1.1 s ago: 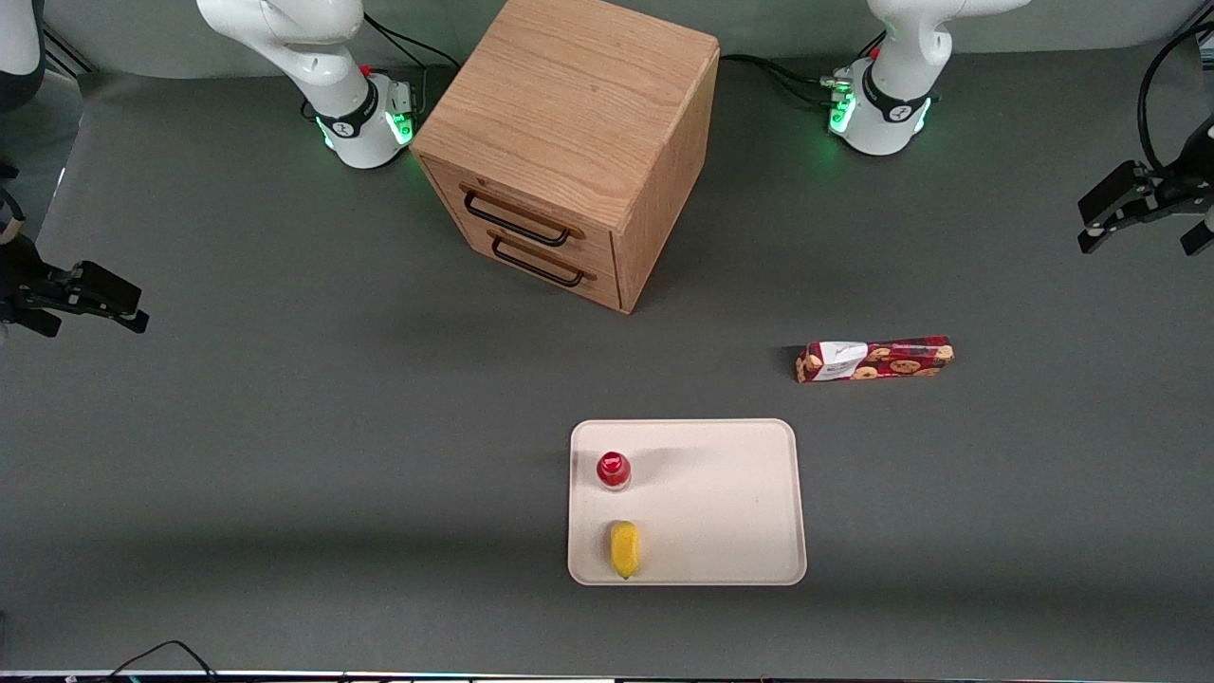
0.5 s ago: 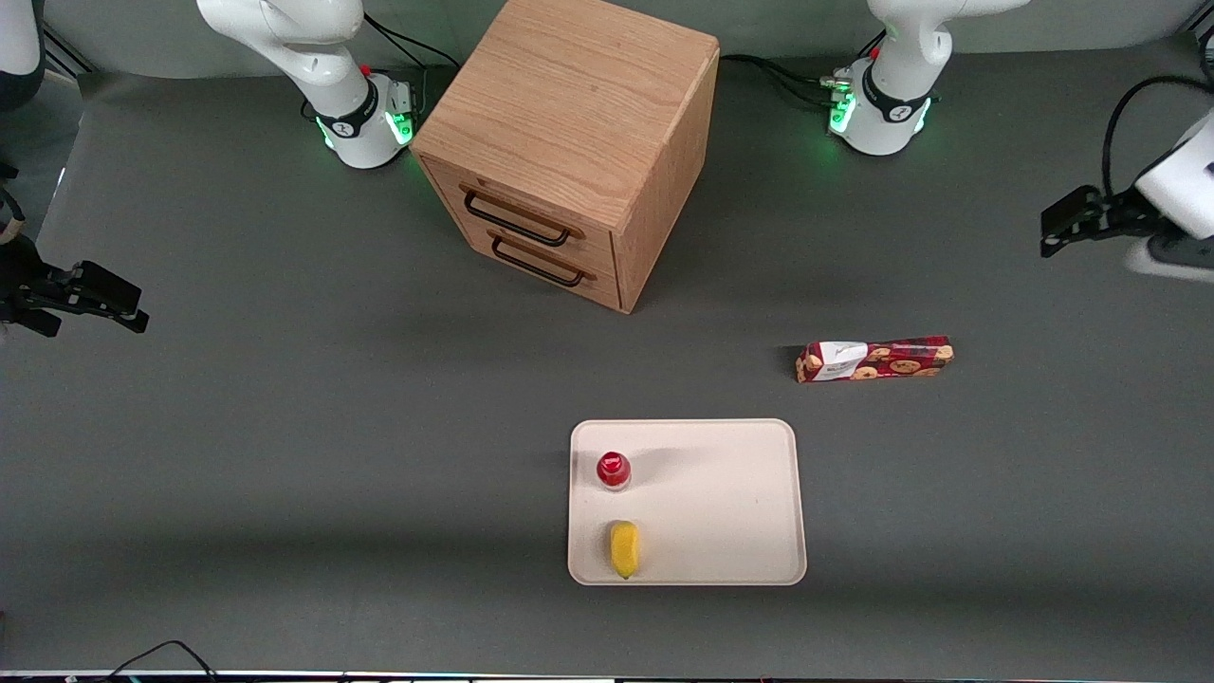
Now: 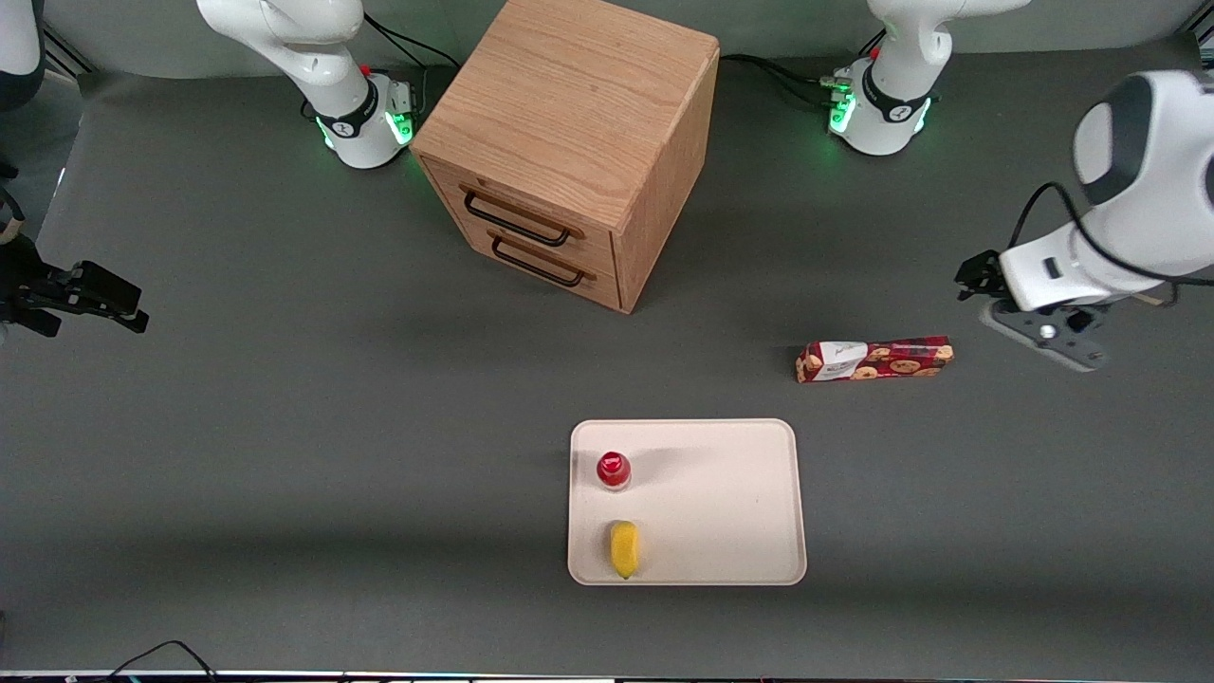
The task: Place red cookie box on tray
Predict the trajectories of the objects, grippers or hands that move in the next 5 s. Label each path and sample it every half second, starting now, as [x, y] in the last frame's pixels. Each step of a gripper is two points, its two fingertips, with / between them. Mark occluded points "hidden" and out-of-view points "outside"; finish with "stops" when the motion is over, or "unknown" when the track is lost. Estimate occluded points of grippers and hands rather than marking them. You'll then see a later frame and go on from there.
red cookie box: [874, 359] [874, 359] [874, 359] [874, 359] [873, 362] [875, 375] [880, 401] [850, 441] [819, 481] [795, 494] [796, 501]
gripper: [963, 295]/[1026, 326] [911, 298]/[947, 346] [878, 320]/[903, 367] [860, 334]/[881, 380] [861, 348]/[870, 370] [870, 368]/[871, 371] [889, 390]/[892, 393] [888, 409]/[892, 411] [809, 483]/[813, 484] [780, 496]/[784, 495] [781, 507]/[793, 507]

